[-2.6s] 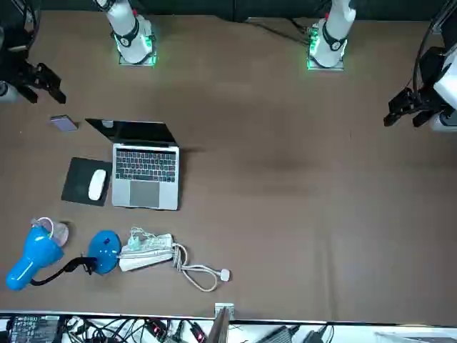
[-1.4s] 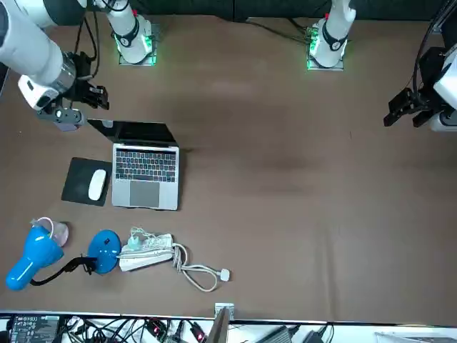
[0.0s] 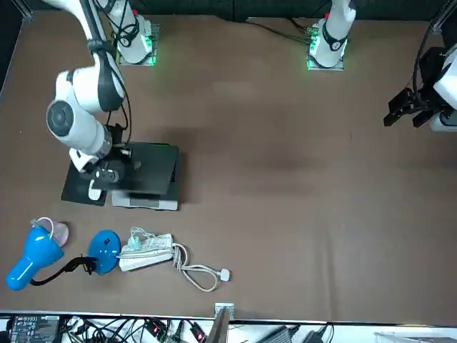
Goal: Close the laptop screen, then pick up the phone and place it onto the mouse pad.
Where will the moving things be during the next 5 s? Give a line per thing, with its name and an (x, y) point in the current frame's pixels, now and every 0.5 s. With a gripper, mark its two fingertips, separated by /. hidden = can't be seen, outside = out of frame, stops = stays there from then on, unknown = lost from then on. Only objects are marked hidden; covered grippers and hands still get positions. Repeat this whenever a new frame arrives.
small lavender phone: hidden (64, 123) (64, 123) (64, 123) (64, 123) (64, 123) (64, 123) (64, 123) (64, 123) (64, 124) (62, 137)
left gripper: (139, 164)/(134, 167) (135, 169)/(132, 174) (100, 150)/(93, 153) (69, 134)/(58, 141) (57, 119)/(44, 134) (51, 105)/(38, 127) (52, 104)/(43, 128) (57, 105)/(51, 128) (62, 107)/(57, 127) (63, 114)/(59, 127) (61, 130)/(57, 139)

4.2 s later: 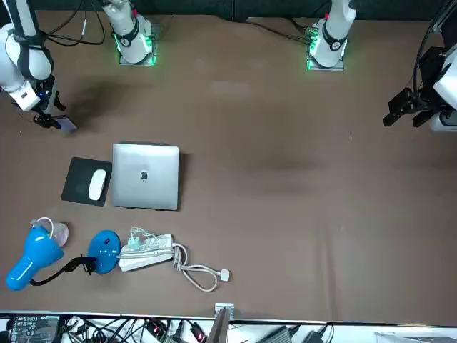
small lavender phone: (64, 123) (63, 124) (61, 150) (64, 170) (68, 189) (69, 188) (70, 188) (73, 186) (76, 183) stops
left gripper: (64, 109)/(59, 127) (62, 118)/(59, 127) (60, 141)/(55, 150) (64, 161)/(58, 171) (67, 181)/(61, 190) (70, 180)/(63, 192) (74, 180)/(65, 193) (65, 167)/(53, 183) (56, 154)/(41, 173) (51, 141)/(32, 160) (52, 130)/(28, 139)

